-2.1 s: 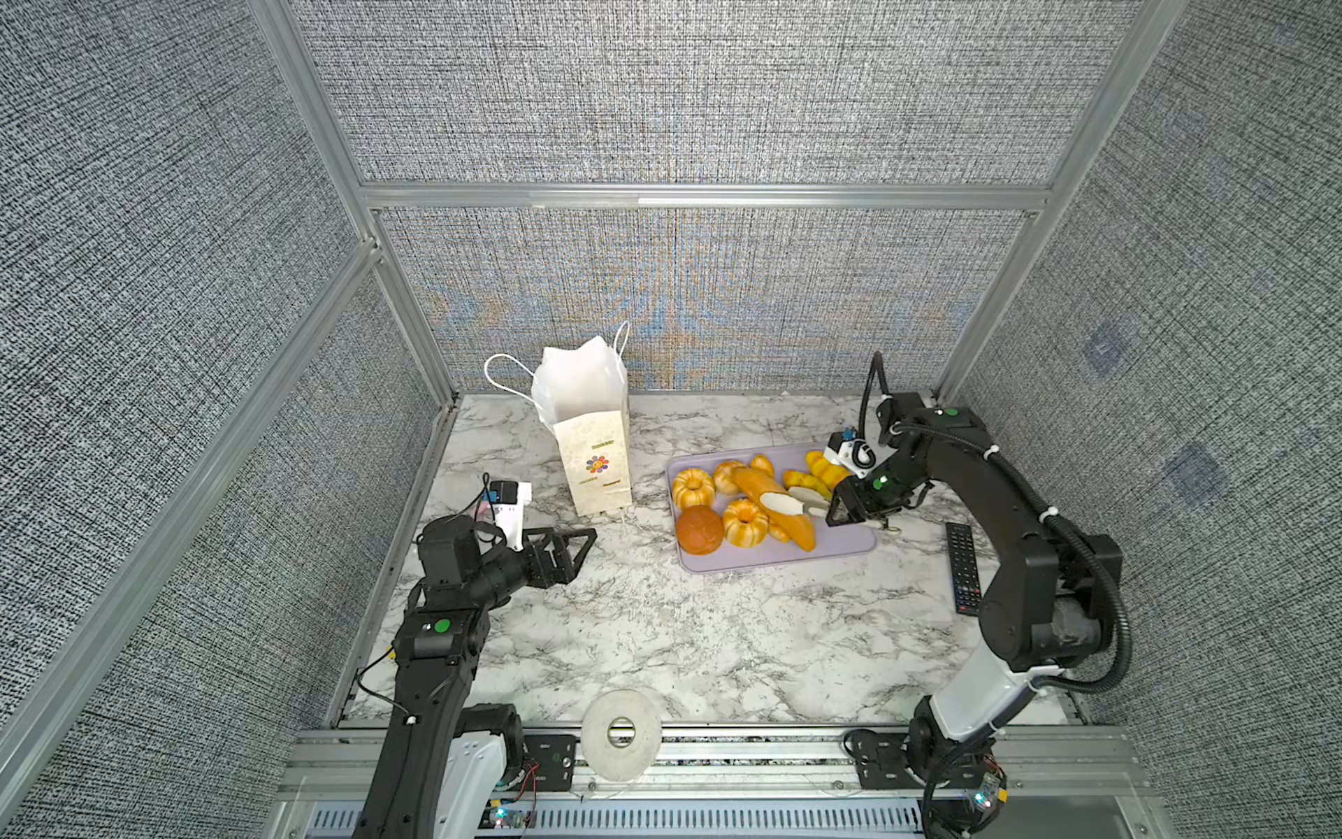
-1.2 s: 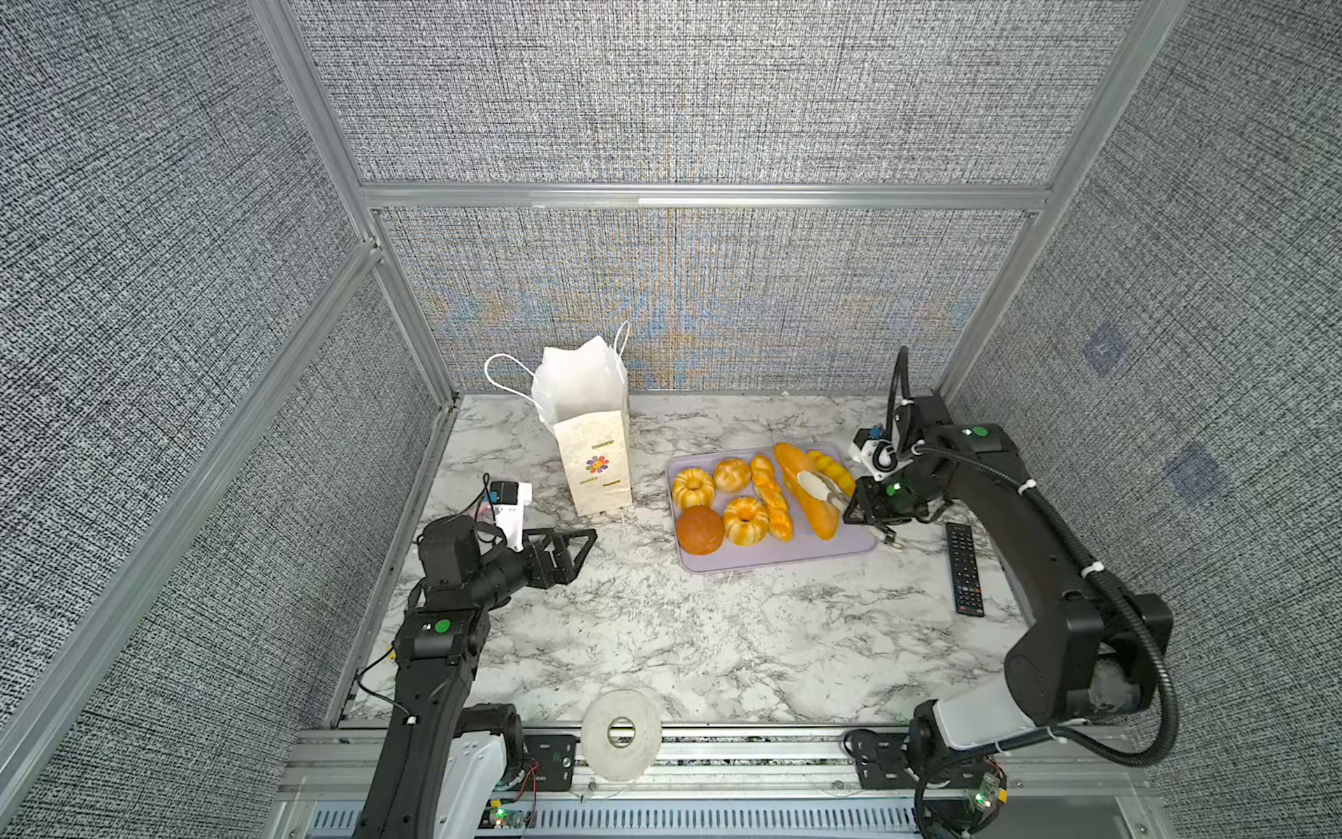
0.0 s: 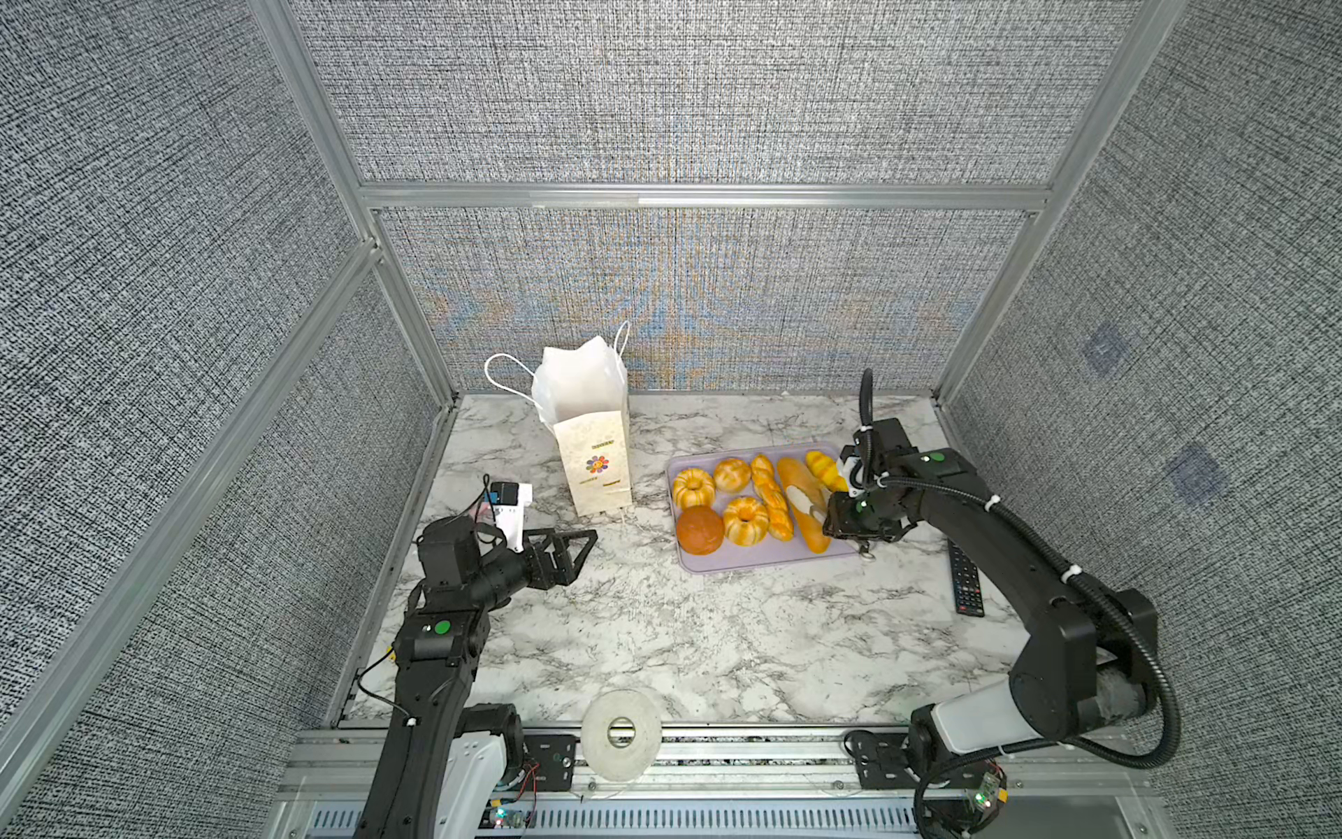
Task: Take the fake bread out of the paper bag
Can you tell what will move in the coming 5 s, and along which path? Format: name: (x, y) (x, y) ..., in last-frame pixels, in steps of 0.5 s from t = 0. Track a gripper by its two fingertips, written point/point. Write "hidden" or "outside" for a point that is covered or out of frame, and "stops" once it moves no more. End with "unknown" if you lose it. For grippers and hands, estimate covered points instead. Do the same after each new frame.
metal tongs with white tips: (826, 516) (824, 529) (822, 562) (822, 562) (824, 560) (830, 554) (835, 537) (852, 520) (890, 471) stops
left gripper: (598, 533)/(589, 547) (598, 533)/(589, 547) (598, 533)/(589, 547) (598, 533)/(589, 547) (598, 533)/(589, 547) (598, 533)/(589, 547) (598, 533)/(589, 547) (598, 533)/(589, 547) (598, 533)/(589, 547) (585, 527)/(580, 541) (569, 521)/(569, 533)
right gripper: (826, 529)/(843, 518) (824, 535)/(843, 524) (829, 539)/(844, 531) (833, 569)/(846, 561) (839, 571)/(848, 562) (841, 571)/(851, 562) (845, 557)/(856, 552) (860, 539)/(872, 533) (893, 490)/(907, 486) (892, 488)/(904, 475) (883, 497)/(892, 474)

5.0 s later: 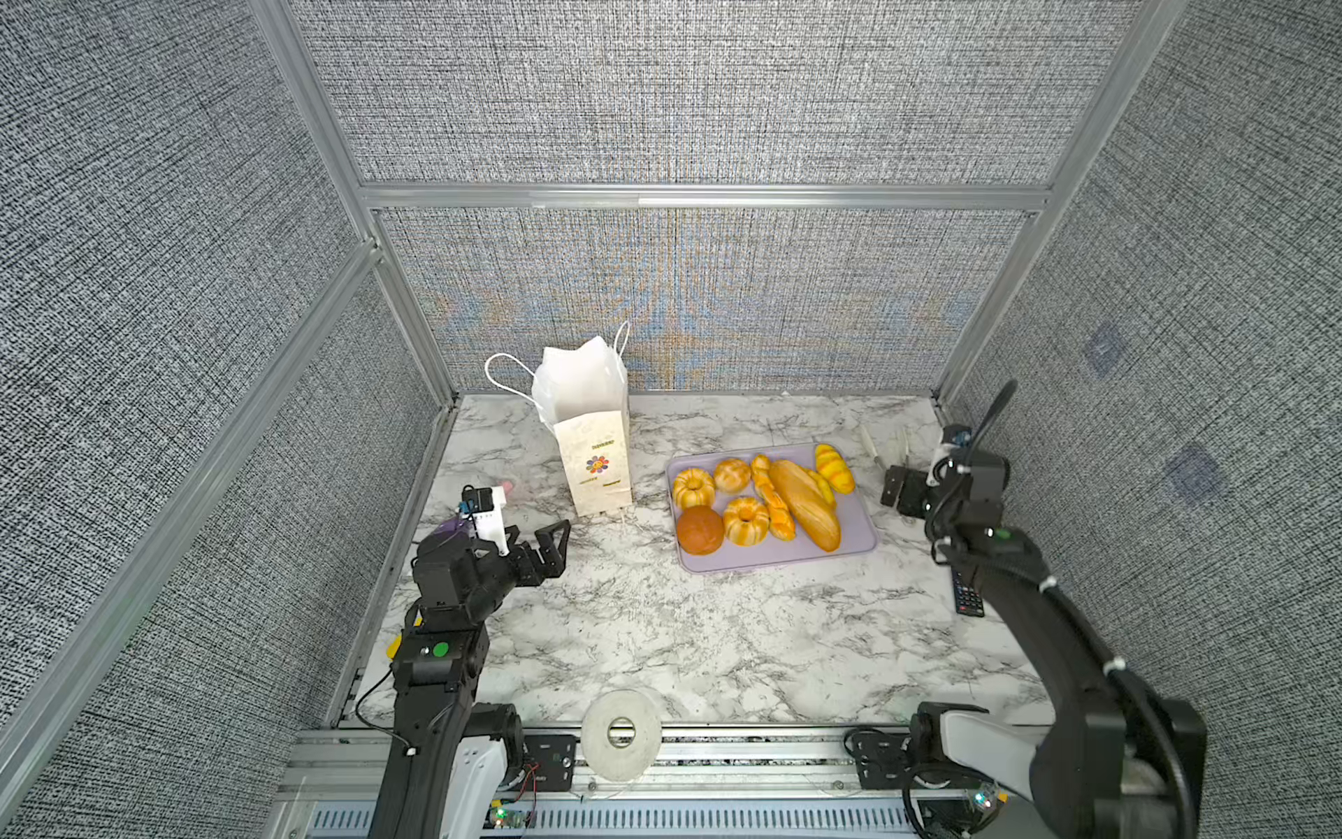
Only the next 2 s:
left gripper: (568, 520)/(568, 533) (558, 529)/(559, 541) (542, 529)/(546, 540) (530, 517)/(536, 527) (538, 510)/(545, 520)
right gripper: (883, 497)/(891, 474) (862, 551)/(868, 519) (852, 550)/(856, 515) (852, 543)/(854, 508) (855, 539)/(857, 503)

